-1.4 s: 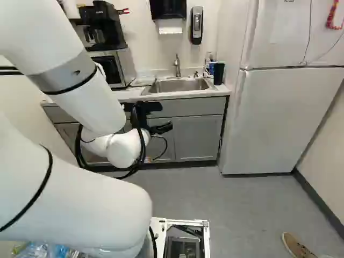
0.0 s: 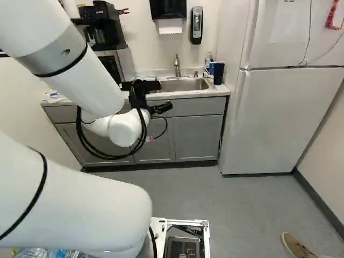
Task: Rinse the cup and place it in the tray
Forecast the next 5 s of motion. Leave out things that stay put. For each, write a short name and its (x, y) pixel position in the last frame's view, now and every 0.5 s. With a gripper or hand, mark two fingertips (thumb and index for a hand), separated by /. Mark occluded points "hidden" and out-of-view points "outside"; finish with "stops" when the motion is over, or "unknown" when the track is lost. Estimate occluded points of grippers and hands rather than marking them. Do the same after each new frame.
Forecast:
robot gripper: (142, 110)/(172, 106) (142, 104)/(172, 101) (141, 99)/(172, 95) (141, 93)/(172, 90) (140, 87)/(172, 84) (140, 81)/(172, 78) (139, 76)/(172, 73) (139, 72)/(172, 69) (138, 67)/(172, 65) (138, 63)/(172, 61) (137, 59)/(172, 57)

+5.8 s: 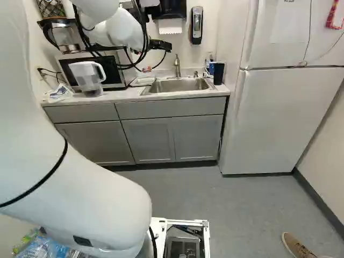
dark tall cup: (219, 74) (219, 74) (219, 74) (219, 74) (218, 74) (216, 75) (204, 76) (199, 77) (198, 78) (198, 80) (197, 82)
metal faucet handle: (177, 58) (177, 58) (177, 58) (177, 58) (176, 58) (173, 58) (160, 58) (152, 59) (148, 60) (145, 61) (142, 62)
robot gripper: (137, 52)/(171, 49) (135, 46)/(170, 44) (135, 41)/(170, 39) stops

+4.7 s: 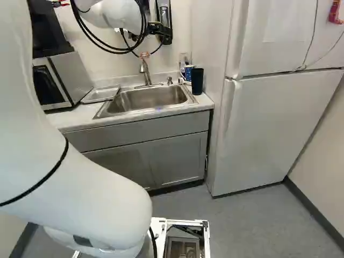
metal faucet handle: (144, 61) (141, 62) (139, 63) stops
silver game controller: hidden hidden hidden hidden hidden hidden (312, 207) (296, 183) (284, 168) (280, 166) (276, 166)
robot gripper: (134, 39)/(169, 37) (134, 39)/(169, 37) (134, 39)/(169, 37) (135, 39)/(170, 37) (135, 39)/(169, 37) (134, 42)/(167, 40) (131, 45)/(163, 43) (128, 51)/(159, 49) (128, 57)/(157, 55) (130, 59)/(158, 58) (132, 60)/(159, 59)
hand on the left: outside outside outside outside outside outside (327, 213)/(287, 223) (308, 185)/(275, 200) (294, 167)/(265, 185) (290, 165)/(260, 184) (286, 163)/(256, 182)
hand on the right: outside outside outside outside outside outside (318, 187)/(276, 180) (299, 164)/(263, 162) (287, 151)/(255, 152) (284, 150)/(252, 151) (281, 149)/(250, 151)

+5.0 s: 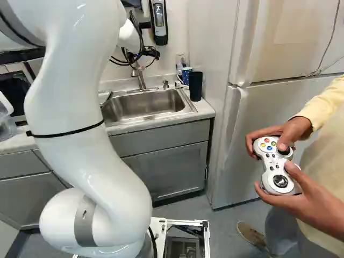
silver game controller: (276, 166) (275, 165) (274, 166) (272, 165) (270, 164) (269, 163) (272, 166) (274, 168) stops
robot gripper: (132, 60)/(159, 59) (133, 61)/(160, 60) (134, 61)/(160, 60) (134, 59)/(159, 58) (134, 57)/(159, 56) (131, 57)/(156, 56) (126, 58)/(153, 57) (123, 61)/(151, 60) (121, 65)/(150, 63) (121, 69)/(150, 67) (122, 73)/(151, 72)
hand on the left: (286, 163)/(256, 182) (283, 164)/(254, 182) (283, 166)/(253, 183) (283, 165)/(251, 181) (283, 164)/(250, 180) (285, 163)/(249, 179) (287, 165)/(252, 182) (289, 167)/(254, 184) stops
hand on the right: (281, 149)/(250, 151) (278, 147)/(248, 150) (276, 149)/(248, 151) (273, 148)/(246, 151) (271, 146)/(245, 151) (272, 145)/(244, 150) (276, 148)/(246, 152) (279, 151)/(248, 153) stops

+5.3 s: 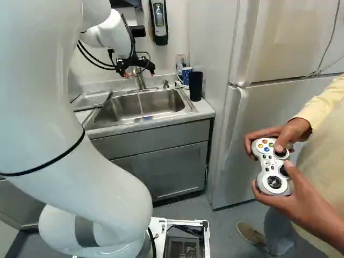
silver game controller: (274, 166) (274, 166) (275, 166) (274, 165) (271, 162) (270, 158) (269, 156) (266, 153) stops
robot gripper: (123, 76)/(153, 75) (124, 77)/(154, 77) (125, 79)/(156, 78) (128, 80)/(158, 80) (131, 80)/(163, 81) (135, 78)/(166, 81) (137, 75)/(168, 80) (144, 74)/(174, 81) (156, 74)/(184, 84) (165, 76)/(189, 88) (174, 79)/(194, 92)
hand on the left: (286, 162)/(253, 182) (286, 163)/(254, 181) (285, 164)/(256, 181) (283, 164)/(256, 180) (279, 162)/(253, 178) (273, 159)/(252, 177) (270, 154)/(252, 176) (265, 151)/(249, 174) (261, 150)/(247, 172) (259, 150)/(247, 172) (257, 150)/(246, 172)
hand on the right: (278, 150)/(248, 152) (277, 150)/(250, 152) (277, 150)/(252, 152) (275, 149)/(253, 151) (271, 147)/(252, 148) (265, 143)/(251, 145) (261, 140)/(250, 141) (258, 137)/(248, 139) (256, 135)/(246, 138) stops

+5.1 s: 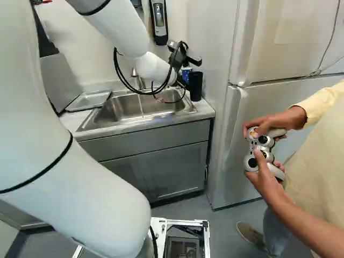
dark tall cup: (196, 86) (196, 86) (196, 86) (196, 86) (196, 86) (196, 86) (195, 86) (194, 85) (194, 85) (193, 79) (192, 75)
silver game controller: (264, 152) (265, 153) (269, 156) (270, 158) (270, 159) (269, 159) (268, 160) (269, 160) (269, 158) (264, 150) (263, 148)
robot gripper: (176, 80)/(195, 92) (183, 80)/(201, 92) (185, 81)/(204, 91) (184, 84)/(205, 89) (183, 85)/(205, 87) (183, 85)/(205, 87) (184, 85)/(204, 87) (188, 85)/(201, 85) (187, 84)/(201, 85) (186, 78)/(200, 79) (185, 74)/(199, 75)
hand on the left: (256, 150)/(246, 172) (255, 156)/(246, 172) (257, 165)/(248, 173) (259, 171)/(249, 175) (261, 167)/(249, 177) (262, 163)/(248, 177) (261, 164)/(247, 176) (260, 164)/(248, 178) (266, 158)/(247, 173) (263, 153)/(241, 161) (260, 152)/(237, 158)
hand on the right: (255, 135)/(245, 137) (257, 137)/(247, 137) (261, 139)/(250, 139) (264, 142)/(252, 140) (264, 144)/(251, 141) (264, 142)/(251, 142) (264, 138)/(250, 142) (260, 139)/(251, 142) (258, 139)/(251, 141) (260, 133)/(248, 134) (260, 131)/(246, 132)

